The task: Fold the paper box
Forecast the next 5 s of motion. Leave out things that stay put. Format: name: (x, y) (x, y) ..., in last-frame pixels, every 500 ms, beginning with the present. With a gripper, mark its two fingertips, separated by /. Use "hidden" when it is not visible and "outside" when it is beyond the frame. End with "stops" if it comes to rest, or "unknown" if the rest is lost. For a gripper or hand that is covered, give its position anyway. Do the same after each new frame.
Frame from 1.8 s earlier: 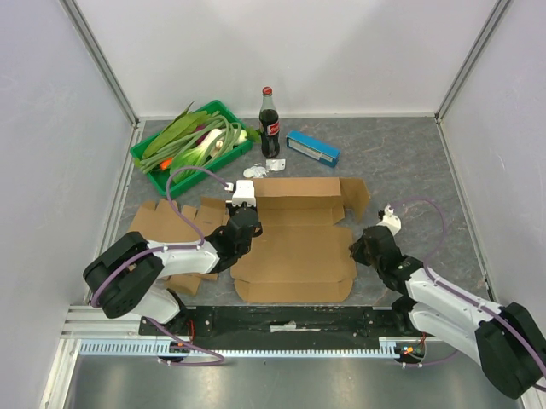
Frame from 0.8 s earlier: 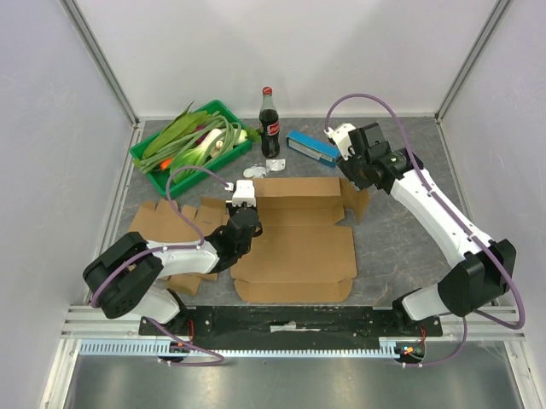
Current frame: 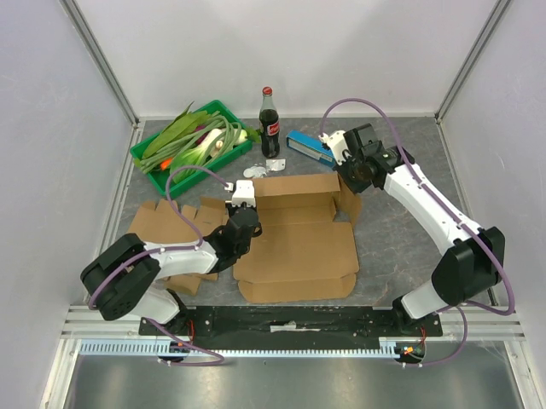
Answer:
brown cardboard box: (297, 236) (297, 236) (297, 236) (295, 234) (292, 230) (290, 227) (288, 225) stops
robot's left gripper: (248, 201)/(248, 201) (240, 207)/(254, 208) (310, 249)/(310, 249) (359, 246)/(359, 246) (345, 249)/(345, 249) (346, 252)/(346, 252) (321, 247)/(328, 254) (243, 200)/(260, 200) (241, 186)/(249, 186) (244, 189)/(259, 192) (253, 175)/(255, 175)
robot's right gripper: (353, 187)/(353, 187) (351, 186)/(351, 186) (350, 187)/(350, 187) (350, 189)/(350, 189) (350, 188)/(350, 188) (344, 192)/(344, 192) (343, 191)/(343, 191) (343, 190)/(343, 190) (341, 191)/(342, 191) stops

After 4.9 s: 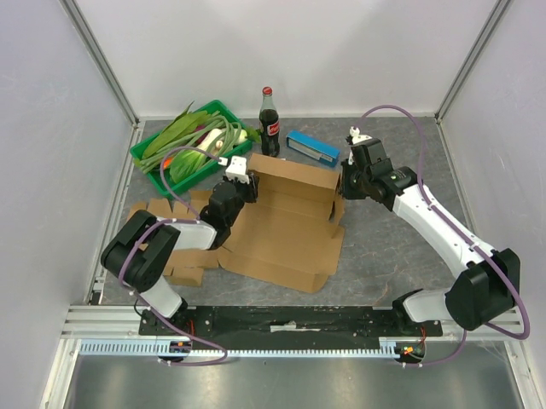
brown cardboard box: (286, 222) (288, 227) (286, 230) (286, 230) (288, 229) (288, 229) (288, 229) (288, 229) (288, 229) (288, 228) (288, 234)
robot's left gripper: (251, 175)/(258, 177) (254, 181)/(254, 181) (252, 186)/(252, 186) (246, 190)/(246, 190) (244, 191)/(244, 191) (244, 191)/(244, 191) (244, 191)/(244, 191) (244, 192)/(244, 192) (244, 193)/(244, 193) stops
robot's right gripper: (340, 192)/(341, 192) (334, 200)/(350, 199) (319, 207)/(333, 204) (321, 207)/(334, 200) (364, 192)/(387, 188) (344, 205)/(357, 191) (323, 204)/(336, 187) (319, 191)/(329, 182) (320, 187)/(329, 182) (326, 184)/(326, 184) (321, 190)/(329, 190)

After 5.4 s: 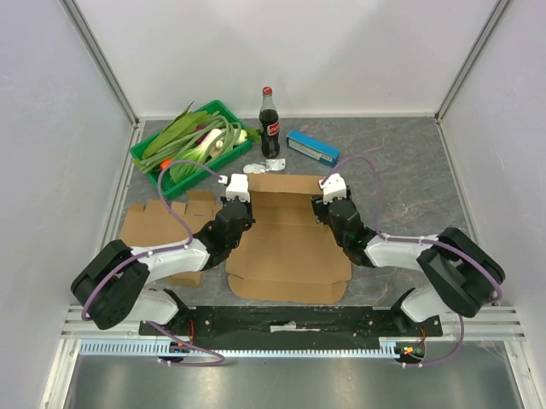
brown cardboard box: (288, 238) (288, 239) (289, 239) (291, 235) (294, 225) (296, 223) (296, 221) (304, 219) (317, 215) (324, 213) (330, 215)
robot's left gripper: (248, 198)/(248, 198) (250, 197)/(250, 197) (248, 200)/(259, 202) (233, 216)/(256, 216) (228, 262)/(247, 253) (230, 286)/(248, 272) (250, 272)/(253, 269) (258, 247)/(258, 247) (257, 220)/(257, 220) (263, 216)/(263, 216) (264, 215)/(264, 215)
robot's right gripper: (318, 201)/(336, 195) (324, 208)/(351, 203) (330, 212)/(352, 210) (339, 207)/(341, 208) (348, 206)/(348, 206) (351, 204)/(351, 204) (351, 206)/(351, 206) (344, 206)/(373, 207) (270, 236)/(297, 217) (260, 247)/(282, 233) (276, 241)/(279, 239)

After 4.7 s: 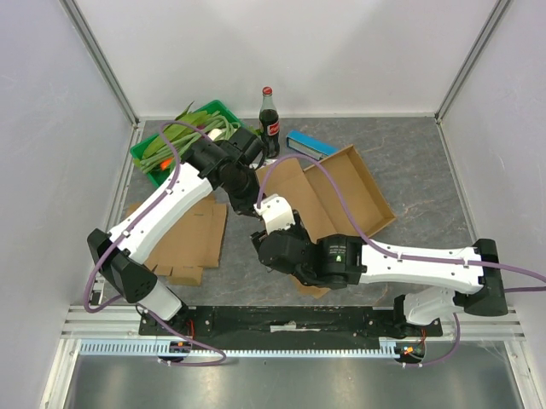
brown cardboard box: (322, 213) (335, 215) (344, 211) (346, 183) (364, 180) (365, 178) (356, 179) (345, 180) stops
clear bag of white pieces: hidden hidden (254, 171) (254, 171) (254, 171) (254, 170) (287, 193) (326, 216) (346, 205) stops
robot's left gripper: (263, 216)/(263, 216) (261, 214)/(263, 213) (218, 204)/(241, 200) (234, 189)/(254, 180) (239, 183)/(250, 170) (246, 173)/(246, 173) (251, 175)/(251, 175) (318, 207)/(318, 207) (296, 211)/(307, 210) (302, 141)/(319, 149) (315, 148)/(327, 161)
robot's right gripper: (264, 247)/(286, 233) (276, 238)/(276, 238) (307, 192)/(307, 192) (356, 145)/(356, 145) (376, 139)/(376, 139) (375, 135)/(375, 135) (366, 136)/(366, 136) (354, 137)/(354, 137) (355, 135)/(355, 135) (355, 138)/(355, 138) (352, 141)/(352, 141)

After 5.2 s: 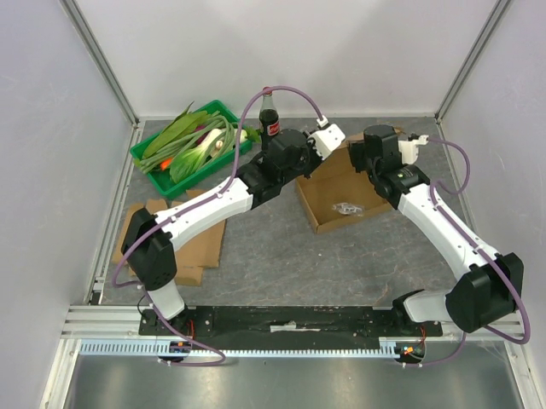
brown cardboard box: (343, 179) (340, 170) (336, 182) (334, 189) (334, 189) (334, 189) (333, 190) (329, 190) (322, 191) (322, 189) (318, 188)
clear bag of white pieces: (347, 209) (351, 195) (340, 209) (334, 217) hidden hidden hidden (328, 210) (322, 218) stops
robot's left gripper: (317, 149)/(321, 153) (313, 148)/(313, 148) (310, 162)/(310, 162) (311, 171)/(311, 171) (310, 171)/(310, 171) (310, 171)/(310, 171) (309, 172)/(309, 172) (302, 168)/(302, 168) (289, 159)/(289, 159) (288, 155)/(288, 155) (276, 133)/(288, 148)
robot's right gripper: (350, 143)/(350, 143) (348, 169)/(376, 174) (340, 213)/(362, 219) (331, 222)/(357, 216) (325, 220)/(350, 210) (329, 219)/(348, 214) (322, 197)/(349, 194) (374, 175)/(404, 174) (370, 160)/(389, 150) (362, 161)/(373, 150) (364, 157)/(364, 157)

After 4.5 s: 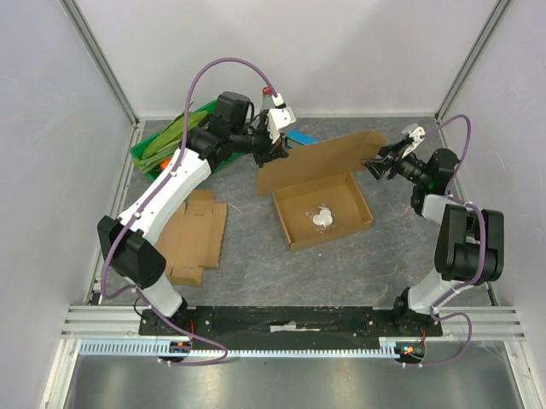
brown cardboard box: (322, 189) (318, 188) (315, 187) (314, 186) (315, 185) (320, 186) (322, 188) (319, 187) (317, 193) (315, 198) (315, 203)
clear bag of white pieces: (322, 218) (318, 219) (315, 220) (313, 221) (314, 221) (317, 223) (317, 223) (316, 218) (314, 220) (313, 218) (314, 208)
robot's left gripper: (288, 154)/(288, 154) (273, 132)/(287, 148) (240, 148)/(261, 159) (238, 149)/(253, 158) (262, 160)/(263, 161) (274, 162)/(274, 162) (277, 161)/(277, 161) (275, 163)/(275, 163) (274, 171)/(274, 171) (273, 174)/(273, 174) (271, 181)/(271, 181)
robot's right gripper: (361, 161)/(373, 150) (364, 157)/(364, 157) (362, 159)/(362, 159) (363, 158)/(363, 158) (361, 156)/(361, 156) (368, 164)/(368, 164) (368, 163)/(368, 163) (364, 163)/(364, 163) (364, 174)/(364, 174) (361, 172)/(361, 172) (358, 190)/(359, 190)

